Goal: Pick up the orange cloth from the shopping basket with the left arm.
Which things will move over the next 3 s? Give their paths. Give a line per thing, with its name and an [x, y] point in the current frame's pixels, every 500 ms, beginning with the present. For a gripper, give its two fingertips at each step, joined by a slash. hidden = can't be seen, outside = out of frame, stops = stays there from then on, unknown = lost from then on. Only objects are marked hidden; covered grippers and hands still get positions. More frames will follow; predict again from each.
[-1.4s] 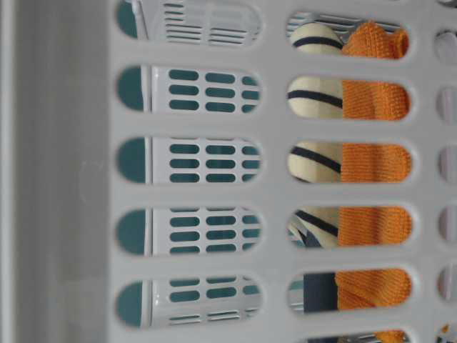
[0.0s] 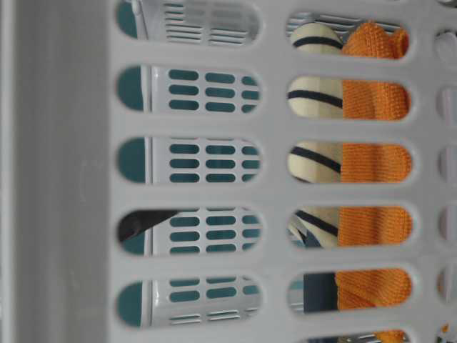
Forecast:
orange knitted cloth: [376, 184] [376, 184] [380, 186] [388, 187] [378, 193] [227, 194] hidden
black robot gripper: [179, 129]/[190, 205] [298, 149]/[251, 211] [390, 163]/[333, 206] [423, 166]/[406, 192] [410, 171]/[404, 190] [239, 174]/[235, 190] outside

